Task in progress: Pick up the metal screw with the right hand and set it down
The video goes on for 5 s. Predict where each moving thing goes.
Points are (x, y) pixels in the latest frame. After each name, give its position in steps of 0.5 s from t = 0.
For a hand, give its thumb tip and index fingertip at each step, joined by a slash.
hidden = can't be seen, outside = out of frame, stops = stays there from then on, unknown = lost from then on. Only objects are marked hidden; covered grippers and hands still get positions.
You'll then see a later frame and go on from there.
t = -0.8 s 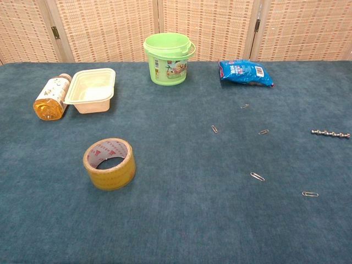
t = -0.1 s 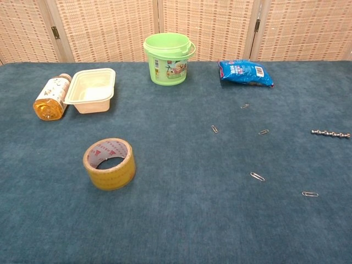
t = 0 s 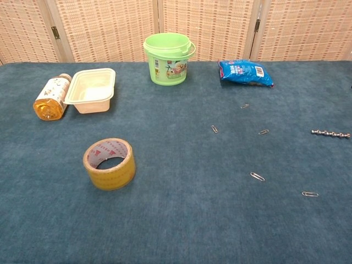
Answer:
metal screw: (331, 134) (331, 134) (331, 134) (331, 134) (330, 134) (333, 134) (332, 129) (326, 122) (312, 116) (289, 114) (271, 114)
right robot hand: outside (328, 130)/(318, 114) (325, 135)/(317, 122) (320, 137)/(316, 128) (318, 136)/(315, 129) (320, 135)/(317, 129) (321, 128)/(320, 121) (322, 118)/(321, 111) (312, 111)/(312, 104) (289, 110)/(289, 102) (271, 110)/(270, 103)

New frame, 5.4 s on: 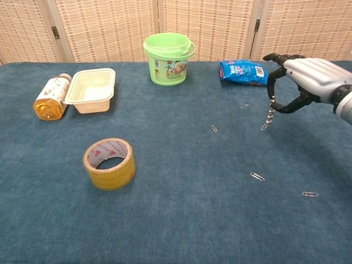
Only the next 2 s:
metal screw: (271, 110) (328, 96) hidden (338, 137) (340, 137)
silver paper clip: (265, 126) (316, 114) (347, 126) hidden hidden
right robot hand: (272, 105)/(272, 98) (331, 91)/(332, 82) outside outside outside

